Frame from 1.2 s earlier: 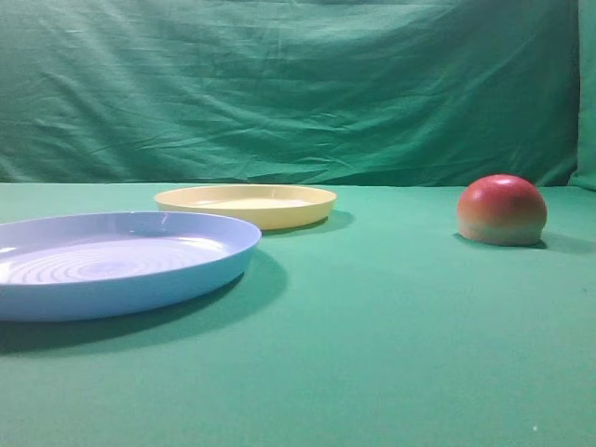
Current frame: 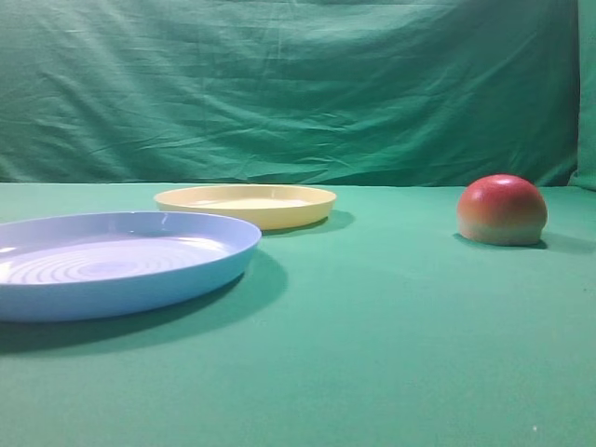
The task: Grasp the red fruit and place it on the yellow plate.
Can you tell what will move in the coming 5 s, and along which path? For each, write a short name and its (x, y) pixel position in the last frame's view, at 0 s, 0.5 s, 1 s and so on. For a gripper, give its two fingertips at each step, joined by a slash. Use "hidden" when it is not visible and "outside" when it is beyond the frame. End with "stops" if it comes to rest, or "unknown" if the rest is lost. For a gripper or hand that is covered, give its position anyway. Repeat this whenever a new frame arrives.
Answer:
red fruit: (502, 210) (502, 210) (502, 210) (502, 210) (502, 210) (502, 210) (502, 210) (491, 204) (359, 100) (256, 175) (253, 186)
black robot gripper: outside outside outside outside outside (515, 116)/(592, 110) (457, 170)/(535, 159) (463, 228)/(526, 206) (342, 120)/(386, 105) (224, 187)/(282, 176) (241, 100)/(284, 93)

